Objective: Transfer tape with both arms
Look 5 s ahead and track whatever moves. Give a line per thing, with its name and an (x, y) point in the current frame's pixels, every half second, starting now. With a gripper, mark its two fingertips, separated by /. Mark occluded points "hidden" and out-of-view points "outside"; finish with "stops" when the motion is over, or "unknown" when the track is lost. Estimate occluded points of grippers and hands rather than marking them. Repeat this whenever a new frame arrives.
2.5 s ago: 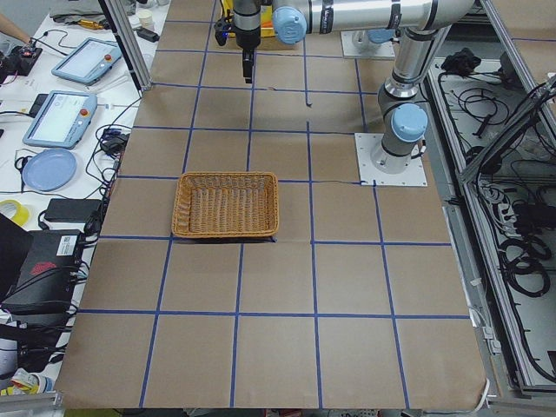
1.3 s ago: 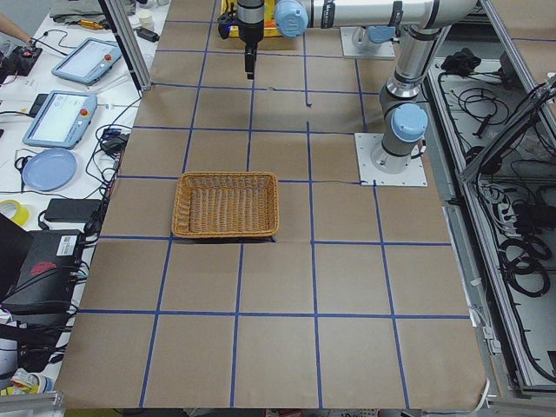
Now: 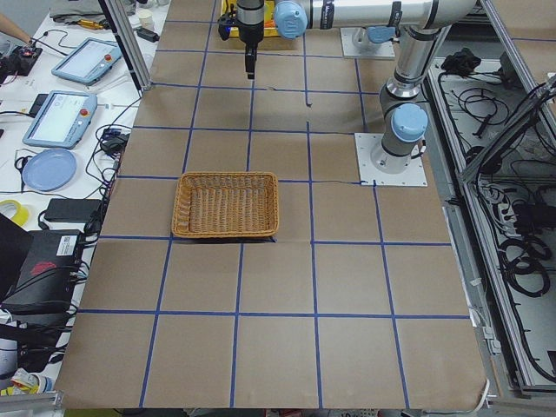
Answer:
yellow tape roll: hidden hidden hidden hidden hidden hidden hidden hidden (269, 78) (271, 83) (273, 90)

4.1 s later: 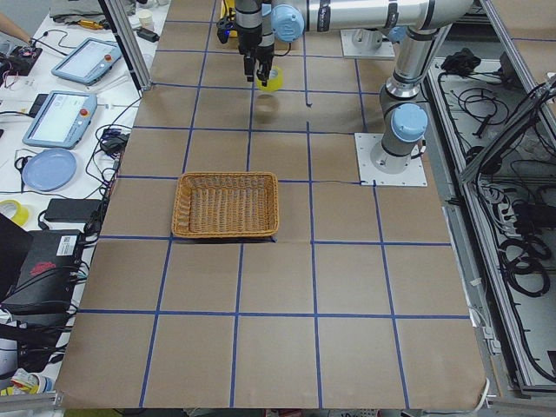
yellow tape roll: (269, 78) (272, 85) (274, 91) (276, 97) (276, 97) (276, 97) (275, 98) (272, 99) (267, 105) (257, 120) (247, 136)
left gripper: (250, 82)/(250, 76) (252, 83)/(252, 77) (254, 83)/(254, 78) (256, 84)/(256, 79) (262, 93)/(262, 87) (268, 102)/(268, 96) (269, 107)/(270, 101) (269, 110)/(270, 105) (265, 117)/(266, 112) (254, 133)/(255, 128) (242, 149)/(243, 144)

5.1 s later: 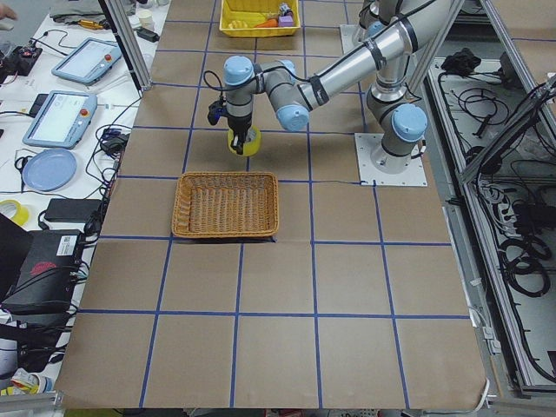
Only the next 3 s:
yellow tape roll: (244, 141) (239, 179) (233, 201) (229, 206) stops
left gripper: (239, 154)/(240, 149) (231, 192)/(233, 188) (222, 215)/(226, 209) (220, 205)/(223, 199) (226, 163)/(229, 157) (233, 122)/(234, 116) (241, 93)/(241, 87)

